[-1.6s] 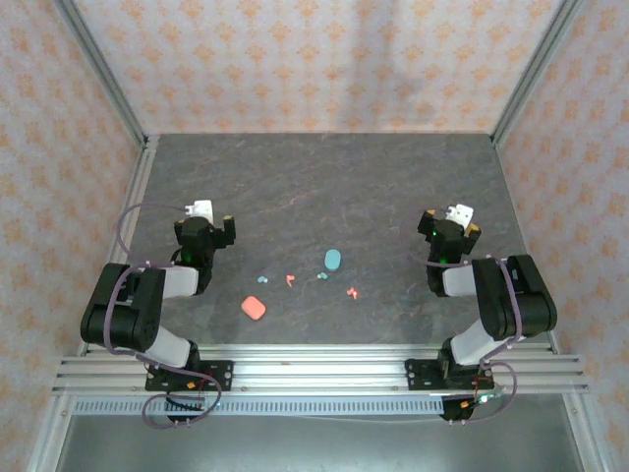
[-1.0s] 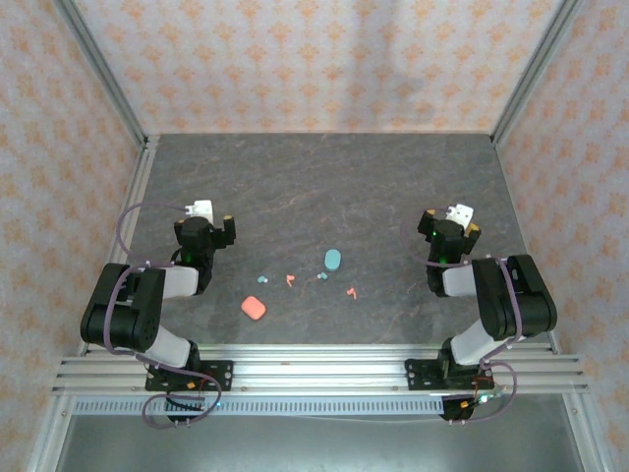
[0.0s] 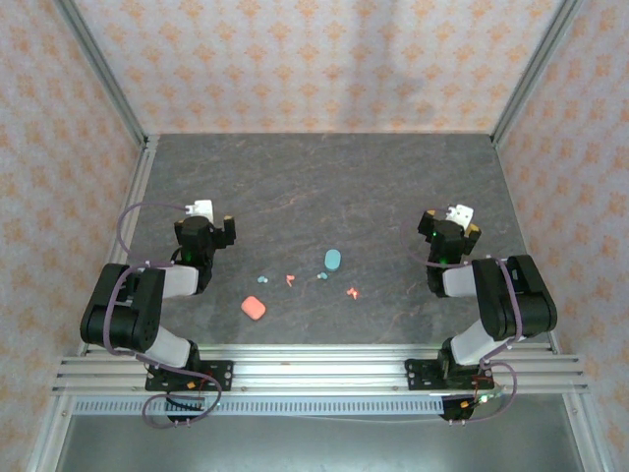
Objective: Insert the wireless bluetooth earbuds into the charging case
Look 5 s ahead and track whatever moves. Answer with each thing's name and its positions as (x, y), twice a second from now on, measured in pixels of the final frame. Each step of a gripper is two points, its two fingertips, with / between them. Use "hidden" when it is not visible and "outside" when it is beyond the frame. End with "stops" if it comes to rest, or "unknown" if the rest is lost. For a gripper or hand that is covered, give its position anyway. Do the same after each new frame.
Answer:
robot's left gripper: (190, 220)/(225, 218) (179, 210)/(216, 203) (186, 272)/(217, 258) (184, 286)/(217, 267) (184, 284)/(217, 266) (180, 284)/(214, 266) (179, 280)/(213, 264) (194, 278)/(225, 264) (206, 289)/(232, 273) (209, 303)/(231, 284) (202, 301)/(226, 281)
robot's right gripper: (436, 213)/(468, 225) (437, 186)/(469, 202) (317, 250)/(348, 244) (250, 313)/(271, 292) (252, 320)/(272, 297) (256, 316)/(272, 298) (262, 310)/(273, 298) (267, 302)/(277, 292) (265, 306)/(279, 289) (258, 313)/(265, 290) (259, 316)/(262, 292)

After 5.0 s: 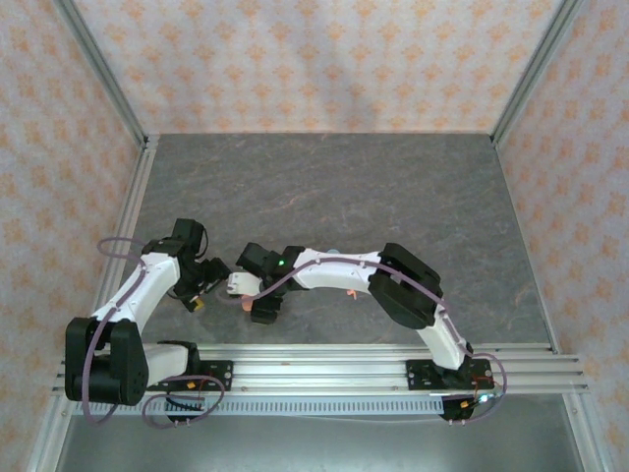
pink charging case: (254, 301) (252, 302) (256, 296) (265, 278) (277, 251) (276, 251) (277, 250) (278, 250) (278, 243) (276, 223) (278, 204)
robot's left gripper: (202, 301)/(226, 281) (200, 299)/(223, 278) (196, 297)/(222, 276) (200, 274)/(227, 258) (230, 236)/(249, 231) (259, 244)/(269, 245) (264, 248)/(273, 248) (270, 250)/(273, 250) (269, 244)/(270, 244) (267, 226)/(268, 227) (269, 207)/(270, 208)
robot's right gripper: (259, 316)/(262, 292) (257, 316)/(258, 292) (259, 308)/(260, 294) (267, 278)/(272, 265) (275, 254)/(282, 238) (278, 258)/(285, 242) (278, 257)/(285, 241) (279, 258)/(286, 242) (276, 259)/(291, 232) (295, 219)/(316, 207) (282, 200)/(293, 200)

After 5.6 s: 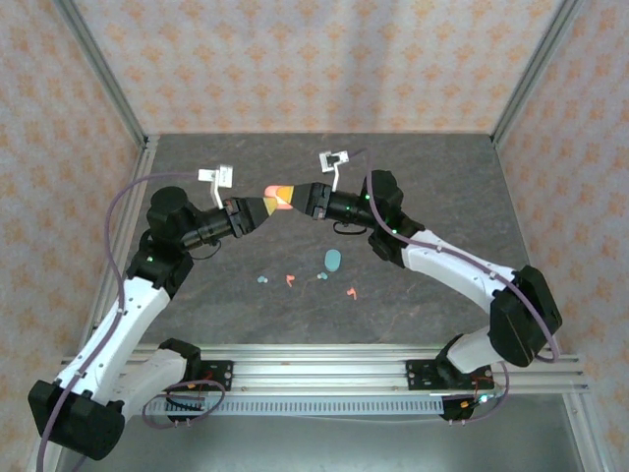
pink charging case: (280, 198) (285, 202) (288, 202) (286, 209) (281, 218) (263, 223) (245, 228) (243, 233) stops
robot's left gripper: (272, 201)/(276, 202) (279, 207)/(284, 207) (283, 206)/(285, 207) (277, 214)/(279, 216) (273, 224)/(274, 226) (265, 232)/(267, 234) (238, 236)/(240, 238) (236, 242)/(239, 244) stops
robot's right gripper: (281, 193)/(282, 193) (288, 200)/(290, 198) (290, 198)/(292, 196) (286, 209)/(292, 204) (294, 206)/(305, 201) (303, 205)/(317, 202) (298, 232)/(311, 233) (284, 268)/(297, 268) (287, 275)/(301, 274) stops

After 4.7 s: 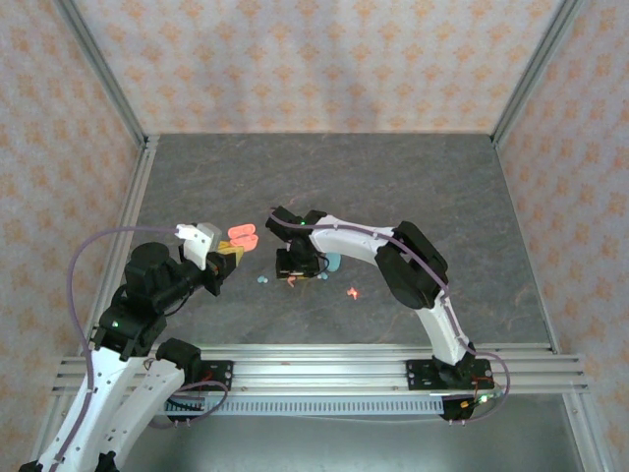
pink charging case: (243, 238) (242, 236) (241, 233) (241, 231) (258, 214) (285, 194) (307, 178) (317, 173) (315, 171) stops
pink earbud: (291, 280) hidden hidden hidden hidden (302, 185) hidden hidden hidden (309, 175) (306, 175)
robot's left gripper: (236, 246)/(238, 248) (235, 247)/(238, 249) (231, 247)/(234, 249) (235, 240)/(238, 241) (252, 223)/(254, 224) (274, 206)/(276, 207) (304, 182)/(306, 184) (312, 183)/(314, 185) (312, 183)/(314, 185) (306, 181)/(309, 184) (305, 182)/(308, 184)
robot's right gripper: (284, 277)/(298, 277) (286, 279)/(298, 278) (288, 277)/(294, 277) (294, 252)/(300, 252) (302, 202)/(308, 202) (308, 179)/(315, 178) (308, 171)/(315, 169) (312, 170)/(320, 167) (311, 169)/(319, 165) (313, 167)/(319, 163) (306, 169)/(312, 165)

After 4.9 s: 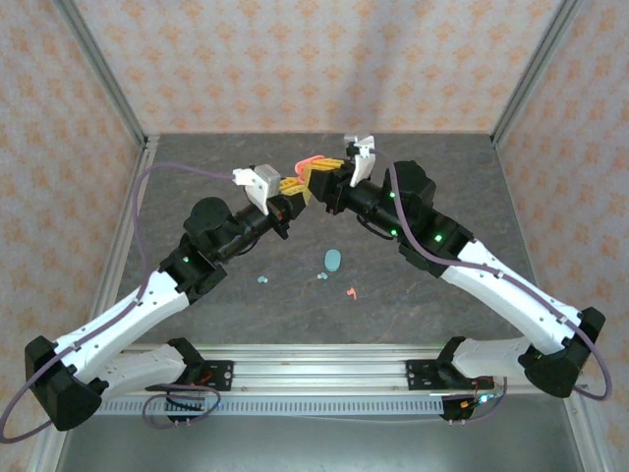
pink charging case: (312, 170) (311, 171) (311, 172) (312, 174) (314, 177) (314, 178) (314, 177) (311, 175) (296, 197) (278, 219) (274, 226)
pink earbud: (306, 175) hidden hidden hidden hidden hidden hidden (305, 180) (290, 202) (273, 224) (269, 230)
robot's left gripper: (305, 182)/(308, 184) (305, 182)/(307, 184) (304, 183)/(306, 185) (305, 184)/(307, 186) (305, 186)/(308, 188) (305, 187)/(308, 189) (305, 187)/(308, 189) (303, 185)/(306, 187) (289, 203)/(292, 205) (266, 230)/(269, 232) (266, 235)/(269, 237)
robot's right gripper: (306, 168)/(312, 165) (305, 169)/(311, 166) (303, 170)/(309, 167) (302, 173)/(310, 169) (304, 178)/(313, 174) (303, 180)/(314, 174) (302, 180)/(317, 173) (306, 171)/(323, 167) (339, 181)/(356, 181) (349, 244)/(364, 245) (349, 290)/(364, 289)

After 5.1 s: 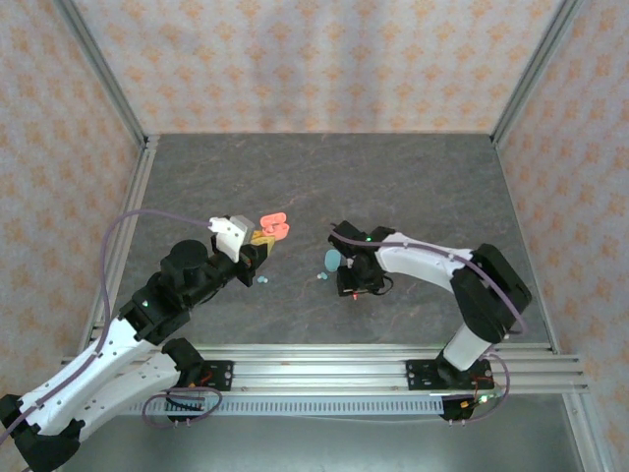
pink charging case: (274, 227) (276, 228) (278, 229) (280, 230) stops
pink earbud: (269, 231) (271, 232) (273, 233) (275, 233) stops
pink earbud: (352, 293) (352, 293) (353, 293) (353, 293) (355, 291) (355, 291) (355, 292) hidden hidden (356, 275) (356, 277)
robot's left gripper: (267, 235)/(269, 237) (267, 236)/(270, 238) (270, 236)/(272, 238) (273, 237)/(275, 239) stops
robot's right gripper: (347, 292)/(361, 290) (343, 291)/(357, 288) (344, 293)/(357, 290) (350, 289)/(360, 287) (359, 277)/(369, 279) (360, 274)/(372, 277) (353, 281)/(366, 286) (353, 290)/(359, 293) (357, 288)/(363, 290) (358, 276)/(364, 276) (356, 260)/(370, 260)

